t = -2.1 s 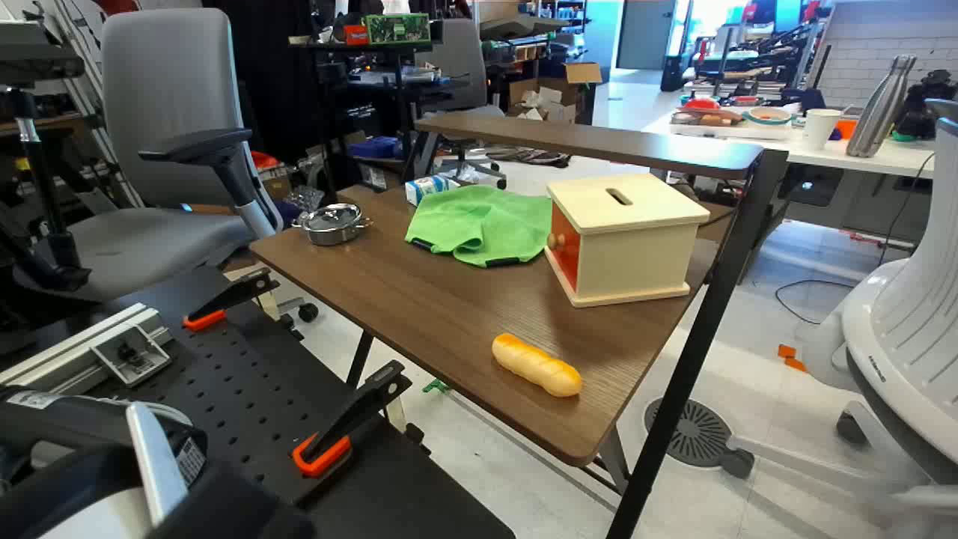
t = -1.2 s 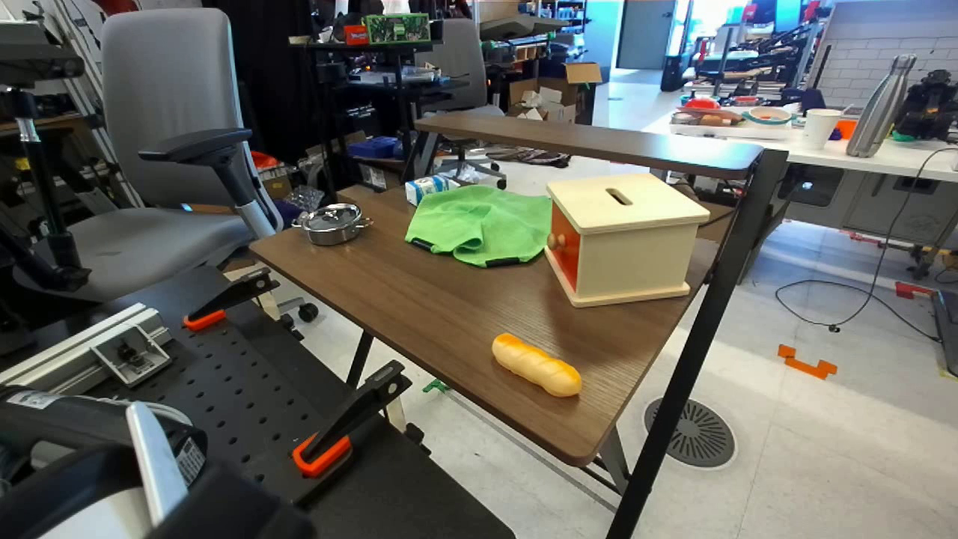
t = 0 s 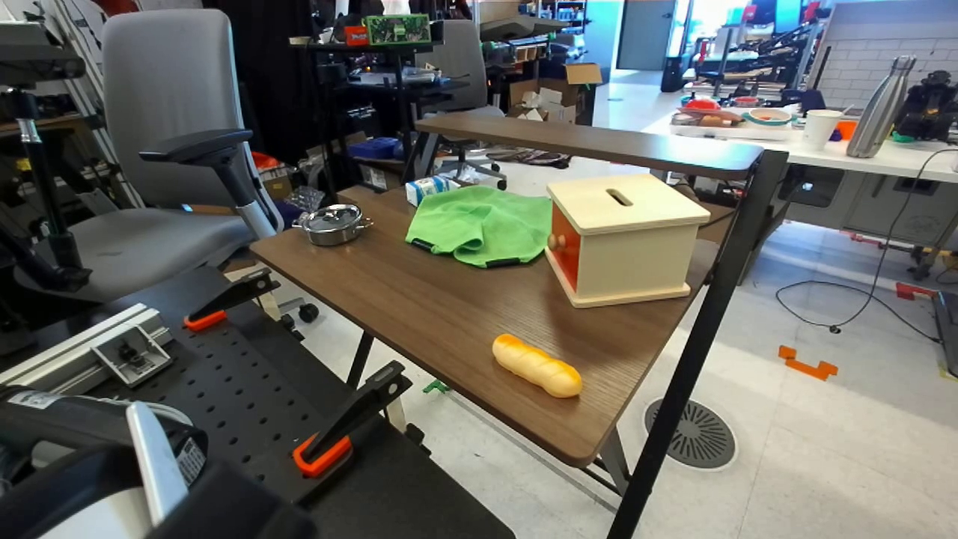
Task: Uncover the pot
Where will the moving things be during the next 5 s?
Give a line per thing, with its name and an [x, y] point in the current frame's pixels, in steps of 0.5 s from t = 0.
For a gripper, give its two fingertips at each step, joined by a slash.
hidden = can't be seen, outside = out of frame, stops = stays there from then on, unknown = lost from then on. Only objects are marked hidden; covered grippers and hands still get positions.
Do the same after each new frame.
gripper: outside outside [218, 29]/[117, 10] [226, 106]/[135, 100] [266, 150]/[187, 153] [300, 179]/[232, 185] [324, 173]/[267, 184] [327, 178]/[273, 189] [329, 196]/[277, 206] [334, 206]/[283, 215] [341, 204]/[291, 212]

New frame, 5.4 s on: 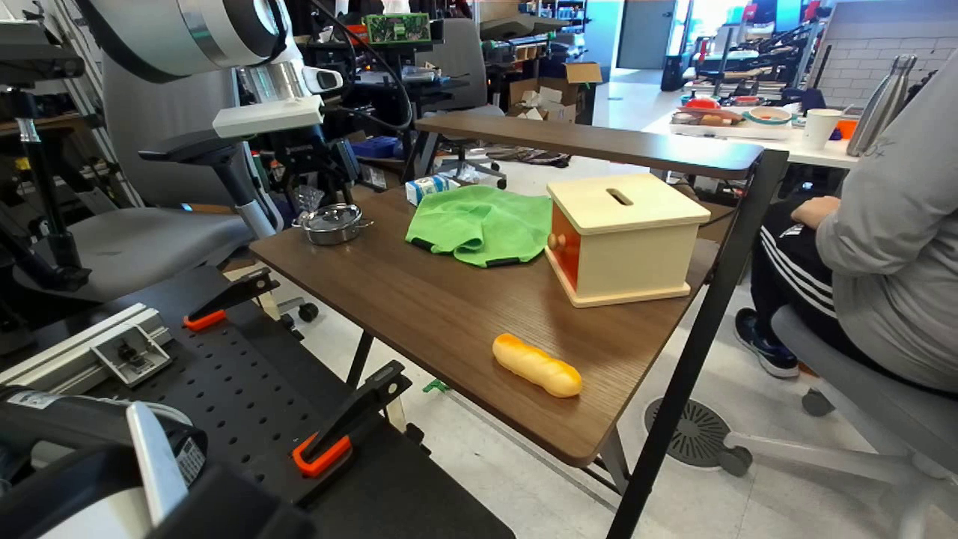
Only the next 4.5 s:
round steel pot lid: [331, 217] [332, 215] [333, 213] [342, 206] [333, 229] [326, 253] [339, 259] [350, 265] [359, 272] [362, 276]
white-backed office chair: [921, 404] [913, 392] [905, 381] stops
gripper: [348, 202]/[300, 211] [343, 212]/[322, 216] [342, 208]/[331, 210] [349, 201]/[338, 201] [340, 229]/[328, 228] [333, 251]/[321, 249] [346, 255]/[334, 253] [359, 263]/[347, 261] [366, 269]/[353, 268] [375, 272]/[347, 270]

